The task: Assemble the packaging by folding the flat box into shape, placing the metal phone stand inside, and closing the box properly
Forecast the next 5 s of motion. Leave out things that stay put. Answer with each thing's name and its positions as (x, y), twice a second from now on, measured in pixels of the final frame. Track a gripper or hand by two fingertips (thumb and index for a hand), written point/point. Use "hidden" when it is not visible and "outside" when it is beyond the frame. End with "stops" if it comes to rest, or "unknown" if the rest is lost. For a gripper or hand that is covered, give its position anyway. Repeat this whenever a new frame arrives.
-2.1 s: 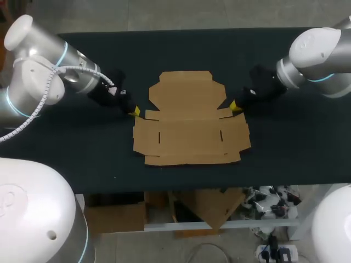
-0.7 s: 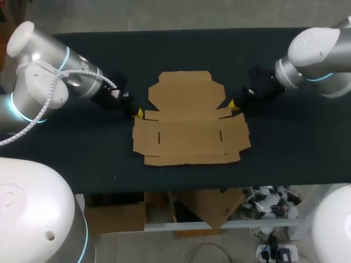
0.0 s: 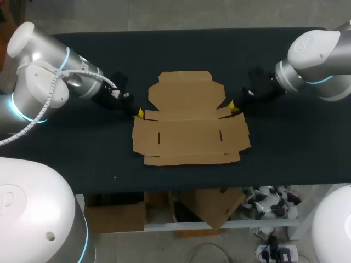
left gripper: (144, 115)/(142, 118) (144, 115)/(143, 118) (146, 115)/(144, 118) (147, 115)/(145, 118) (148, 115)/(146, 118) (149, 114)/(147, 117) (151, 115)/(149, 117) (152, 115)/(151, 117) (154, 115)/(152, 117) stops
right gripper: (228, 108)/(229, 112) (226, 108)/(228, 111) (225, 107)/(227, 111) (225, 107)/(227, 111) (224, 107)/(226, 111) (224, 107)/(225, 111) (224, 107)/(225, 111) (223, 108)/(224, 111) (222, 108)/(223, 111) (220, 108)/(222, 111) (218, 109)/(220, 111)

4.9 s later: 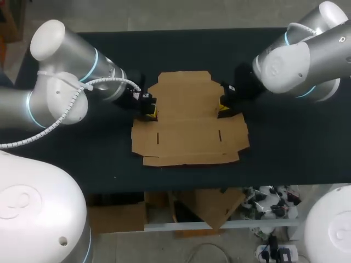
left gripper: (156, 115)/(155, 118) (158, 115)/(156, 118) (159, 115)/(157, 118) (160, 116)/(159, 119) (162, 116)/(160, 119) (163, 117)/(161, 120) (166, 119)/(165, 121) (167, 119)/(166, 122) (162, 116)/(160, 119) (156, 113)/(154, 115) (151, 112)/(148, 114)
right gripper: (219, 108)/(220, 111) (217, 110)/(218, 112) (216, 110)/(217, 113) (214, 111)/(216, 113) (213, 111)/(215, 114) (211, 112)/(213, 114) (209, 113)/(211, 115) (208, 114)/(210, 116) (220, 112)/(222, 115) (232, 110)/(234, 113) (244, 109)/(245, 112)

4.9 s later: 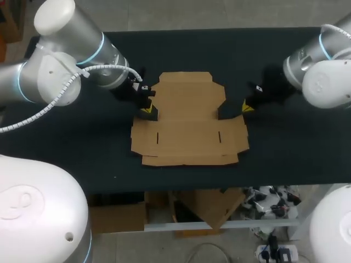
left gripper: (152, 111)/(150, 113) (145, 115)/(143, 118) (138, 124)/(136, 127) (130, 140)/(128, 143) (126, 153)/(124, 156) (126, 159)/(124, 162) (128, 165)/(126, 167) (132, 168)/(129, 170) (133, 166)/(131, 168) (135, 164)/(133, 166) (136, 164)/(134, 166)
right gripper: (242, 109)/(243, 112) (252, 111)/(254, 114) (260, 117)/(262, 120) (264, 131)/(266, 134) (266, 144)/(268, 148) (267, 155)/(268, 159) (266, 162)/(268, 166) (263, 162)/(265, 166) (256, 160)/(258, 164) (249, 159)/(251, 162) (245, 160)/(247, 164)

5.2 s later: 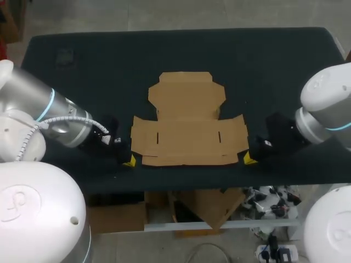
red and black hockey stick: (2, 48) (2, 49) (2, 49) (2, 50) (2, 51) (3, 52) (5, 49) (7, 43) (6, 47) (4, 57) (3, 68)
left gripper: (136, 164)/(134, 167) (138, 165)/(136, 168) (140, 165)/(138, 168) (142, 165)/(140, 168) (144, 165)/(142, 168) (146, 165)/(144, 168) (147, 165)/(145, 168) (148, 166)/(145, 169) (148, 165)/(146, 168) (148, 163)/(146, 166) (147, 162)/(145, 165)
right gripper: (243, 161)/(245, 164) (240, 161)/(242, 165) (238, 162)/(240, 165) (236, 161)/(237, 165) (236, 160)/(237, 164) (235, 159)/(236, 162) stops

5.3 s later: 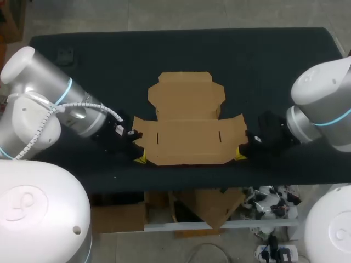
red and black hockey stick: (2, 74) (4, 76) (5, 65) (5, 70) (6, 67) (6, 67) (5, 68) (5, 68) (5, 68) (28, 51) (56, 30)
left gripper: (147, 161)/(145, 164) (150, 161)/(148, 163) (152, 162)/(150, 164) (155, 162)/(153, 165) (158, 162)/(157, 164) (161, 163)/(159, 165) (163, 163)/(161, 166) (164, 164)/(162, 166) (167, 165)/(165, 167) stops
right gripper: (234, 157)/(235, 160) (233, 157)/(234, 160) (231, 156)/(232, 159) (230, 155)/(231, 158) (227, 154)/(228, 157) (224, 154)/(225, 157) (222, 155)/(224, 157) (221, 155)/(222, 158) (220, 156)/(221, 159) (218, 157)/(220, 160) (217, 159)/(219, 162)

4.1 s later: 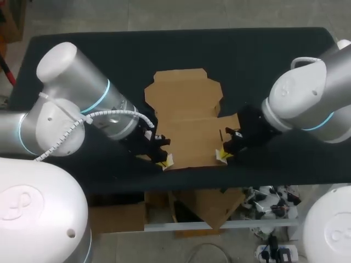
red and black hockey stick: (5, 68) (34, 47) (62, 26) (90, 4) (120, 42) (133, 66) (104, 64) (86, 59) (92, 59) (130, 57) (145, 9)
left gripper: (168, 165)/(166, 167) (169, 165)/(166, 167) (169, 165)/(167, 167) (170, 165)/(168, 168) (171, 165)/(169, 167) (168, 164)/(166, 166) (160, 163)/(158, 165) (154, 161)/(152, 163) (148, 157)/(146, 160) (141, 149)/(139, 152) (134, 137)/(129, 140)
right gripper: (219, 156)/(221, 159) (218, 158)/(220, 160) (217, 159)/(219, 162) (216, 161)/(218, 163) (219, 160)/(220, 163) (225, 158)/(227, 161) (238, 156)/(239, 159) (249, 153)/(251, 156) (259, 148)/(261, 151) (267, 140)/(269, 143) (271, 130)/(275, 134)
human hand: outside outside outside outside outside (51, 34)/(58, 32) (30, 27)/(39, 26) (14, 21)/(22, 20) (18, 23)/(26, 22) (46, 28)/(53, 25) outside

